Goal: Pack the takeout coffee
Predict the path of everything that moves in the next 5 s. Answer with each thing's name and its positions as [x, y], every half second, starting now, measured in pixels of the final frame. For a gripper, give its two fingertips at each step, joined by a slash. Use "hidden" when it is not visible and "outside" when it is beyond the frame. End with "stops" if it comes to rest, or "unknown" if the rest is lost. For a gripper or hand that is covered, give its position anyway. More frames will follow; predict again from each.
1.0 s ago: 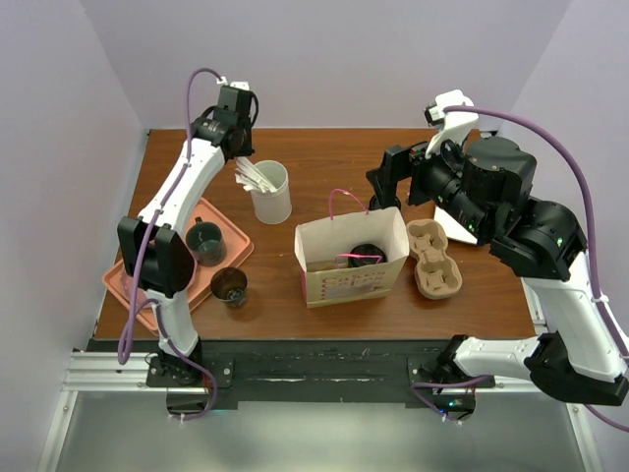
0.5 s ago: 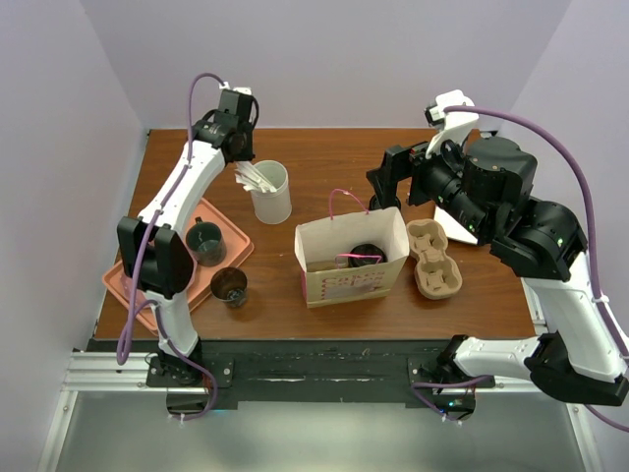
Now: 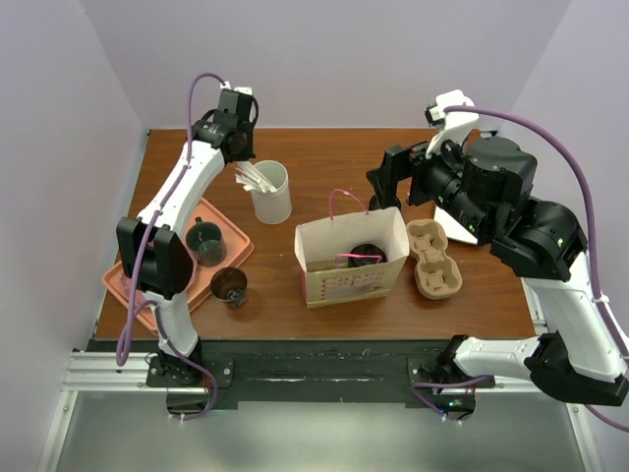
white wrapped straw: [261, 181] [261, 181] [261, 181] [261, 183] [263, 183] [265, 179] [260, 170] [251, 161] [267, 215] [287, 225] [303, 238]
robot's left gripper: [240, 154]/[240, 154] [238, 146]/[238, 146] [241, 153]/[247, 153] [240, 156]/[248, 158] [244, 159]/[247, 160] [246, 147]/[246, 147] [234, 126]/[234, 126] [196, 142]/[196, 142] [220, 206]/[220, 206] [250, 207]/[250, 207] [258, 196]/[265, 197]
robot's right gripper: [369, 170]/[413, 154] [368, 169]/[412, 153] [365, 170]/[408, 153] [365, 170]/[408, 152] [365, 170]/[408, 152] [365, 170]/[408, 152] [364, 172]/[406, 155] [394, 166]/[440, 155] [419, 179]/[464, 179] [420, 186]/[463, 186] [410, 182]/[453, 178]

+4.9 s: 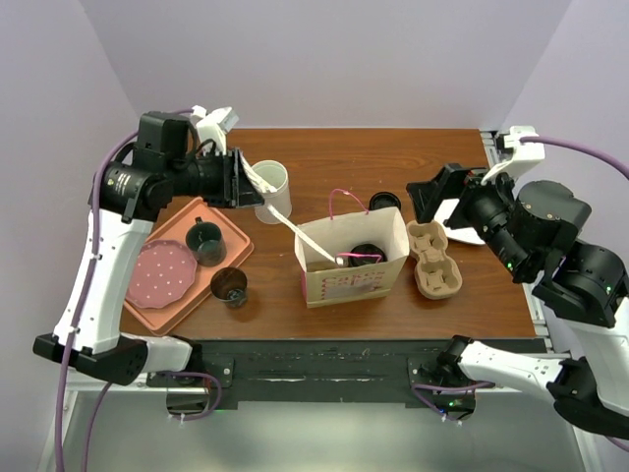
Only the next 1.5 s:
white wrapped straw: [302, 234] [315, 265] stops
robot's left gripper: [257, 200]/[263, 200] [255, 169]/[270, 172] [232, 180]/[260, 191] [230, 180]/[258, 193]
robot's right gripper: [409, 182]/[452, 178] [402, 195]/[444, 189] [409, 198]/[446, 200] [407, 194]/[442, 198]

